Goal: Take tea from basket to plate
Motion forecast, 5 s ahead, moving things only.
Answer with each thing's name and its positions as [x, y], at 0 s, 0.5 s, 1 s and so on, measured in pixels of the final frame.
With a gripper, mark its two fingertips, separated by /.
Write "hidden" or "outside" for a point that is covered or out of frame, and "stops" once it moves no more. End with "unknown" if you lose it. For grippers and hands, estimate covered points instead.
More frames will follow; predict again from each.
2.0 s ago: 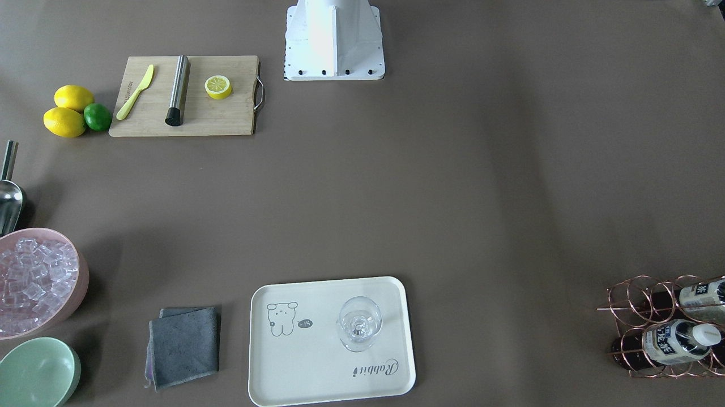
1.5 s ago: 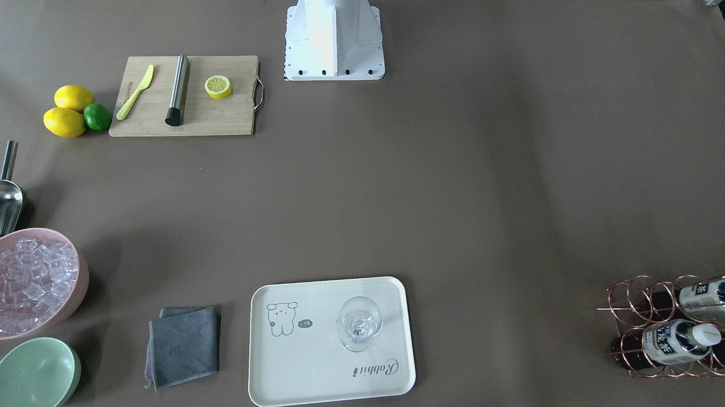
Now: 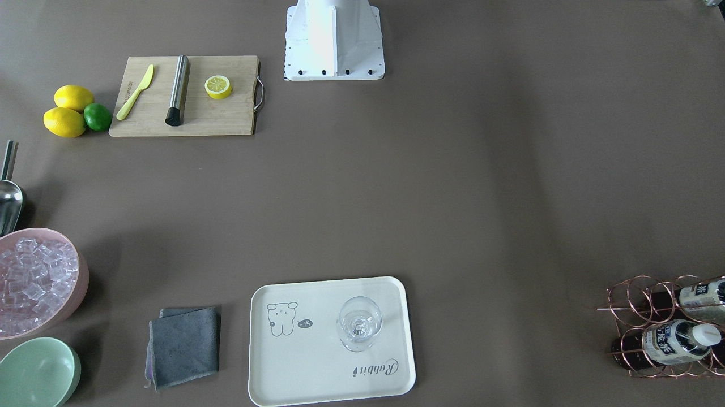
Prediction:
robot's right gripper: outside outside outside outside [80, 185]/[33, 219] [139, 172]/[100, 216] [134, 173]/[98, 219] [124, 189]/[89, 235] [164, 159]/[141, 205] [212, 132]/[200, 177] [232, 134]/[220, 179]

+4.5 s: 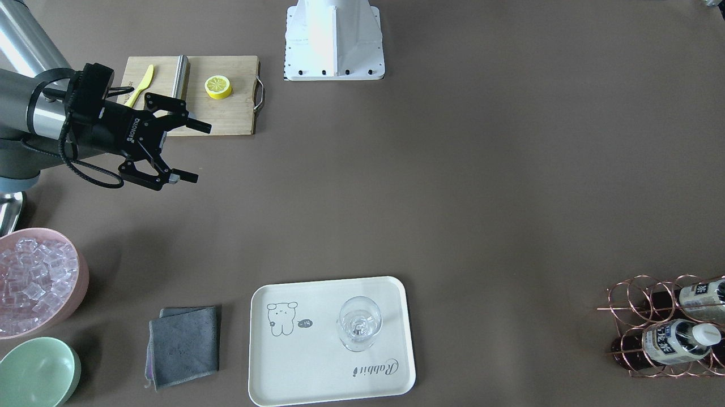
copper wire basket: [680, 327] [680, 327] [680, 327] [680, 327] [682, 325] [696, 314] [680, 277] [638, 222] [561, 185] [469, 158] [419, 154]
tea bottle with white cap: [665, 344] [665, 344] [665, 344] [665, 344] [668, 342] [686, 333] [666, 298] [611, 245] [526, 208] [428, 180] [376, 171]
tea bottle with white cap: [699, 300] [699, 300] [699, 300] [699, 300] [701, 299] [710, 288] [689, 250] [642, 194] [564, 158] [471, 132] [422, 130]
tea bottle with white cap: hidden hidden hidden hidden hidden hidden hidden [684, 211] [619, 197] [521, 175] [468, 173]
robot's left gripper: outside outside outside outside outside outside outside outside [606, 114]/[612, 125] [505, 98]/[509, 108] [428, 101]/[429, 112]
robot's right gripper: [211, 132]/[199, 177] [231, 134]/[219, 179] [256, 124]/[249, 166] [260, 119]/[255, 162] [256, 119]/[251, 162] [255, 118]/[249, 160] stops

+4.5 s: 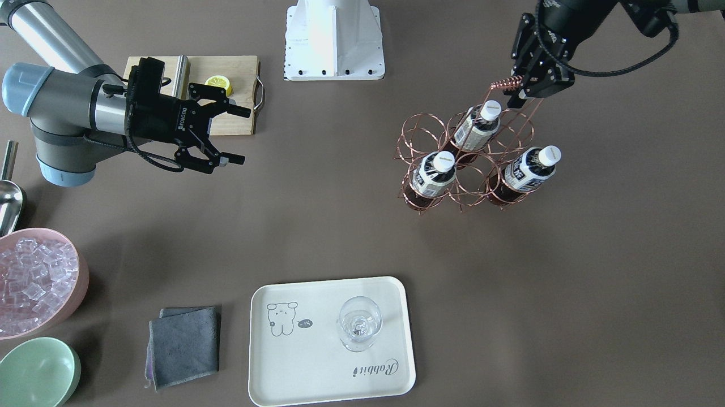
copper wire basket: [470, 158] [420, 154] [374, 150] [364, 150] [354, 150] [344, 149] stops
tea bottle with white cap: [429, 180] [378, 171] [330, 164] [319, 165] [308, 166] [298, 167] stops
tea bottle with white cap: [472, 132] [424, 130] [378, 128] [367, 128] [355, 129] [344, 129] stops
tea bottle with white cap: [522, 175] [469, 173] [420, 172] [409, 170] [398, 168] [388, 166] stops
robot's left gripper: [508, 98]/[512, 109] [430, 101]/[431, 112] [385, 94]/[385, 104] [352, 97]/[352, 107] [345, 101]/[345, 111] [343, 100]/[342, 110] stops
robot's right gripper: [251, 116]/[245, 159] [250, 117]/[244, 159] [245, 116]/[239, 158] [235, 114]/[229, 156] [234, 114]/[227, 155] [234, 113]/[227, 154] [236, 114]/[229, 155] [249, 119]/[241, 160] [283, 119]/[274, 160] [296, 130]/[287, 171] [295, 138]/[286, 179]

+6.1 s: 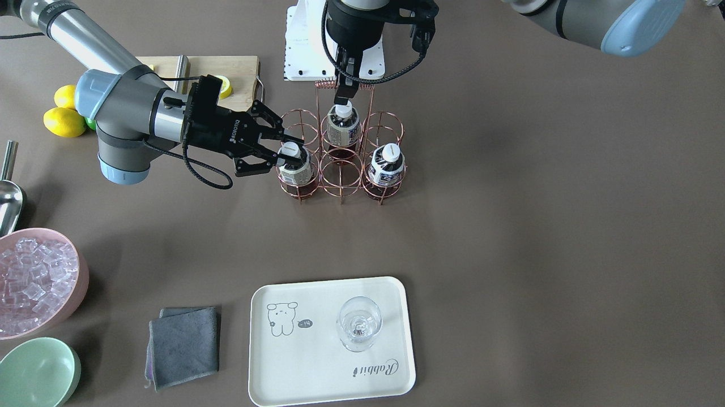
copper wire basket: [341, 151] [340, 152] [339, 153] [362, 164] [390, 177] [426, 194] [525, 241] [623, 288] [664, 307] [674, 311] [679, 313]
tea bottle with white cap: [294, 166] [293, 152] [291, 138] [262, 201] [226, 280] [198, 350] [232, 341] [265, 332] [278, 327] stops
tea bottle with white cap: [342, 129] [341, 130] [339, 132] [362, 142] [390, 154] [427, 170] [530, 216] [633, 261] [677, 280] [691, 286] [695, 287]
tea bottle with white cap: [385, 168] [385, 168] [384, 168] [409, 180] [440, 194] [478, 212] [578, 260] [678, 307] [714, 327] [718, 334] [720, 338]
robot's left gripper: [340, 97]/[339, 107] [341, 97]/[340, 107] [341, 98]/[341, 108] [342, 98]/[342, 108] [366, 104]/[367, 114] [456, 128]/[459, 139] [610, 171]/[618, 183] outside outside outside outside
robot's right gripper: [303, 146]/[300, 161] [302, 135]/[298, 151] [295, 106]/[290, 124] [260, 93]/[251, 114] [213, 203]/[194, 227] [189, 343]/[162, 365] [234, 352]/[210, 370] [277, 324]/[258, 339] [282, 317]/[264, 331] [286, 313]/[268, 326] [287, 311]/[269, 325]

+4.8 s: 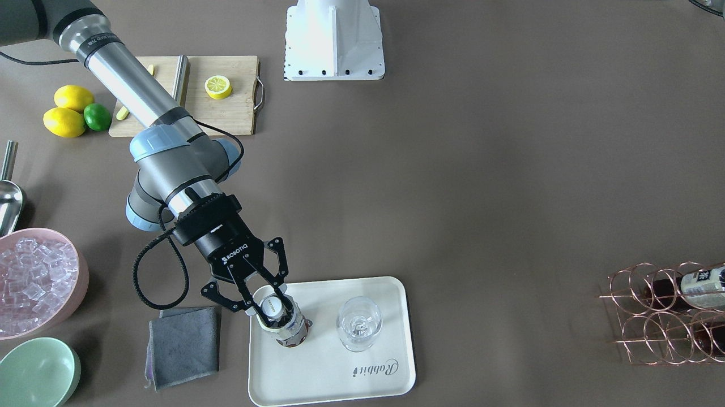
robot's left gripper: outside outside outside outside outside outside outside outside/[719, 133] stops
robot's right gripper: [288, 311]/[270, 324] [291, 303]/[259, 327] [286, 294]/[234, 334] [260, 290]/[209, 336] [200, 277]/[147, 318] [148, 197]/[100, 225] [46, 175]/outside outside outside outside outside

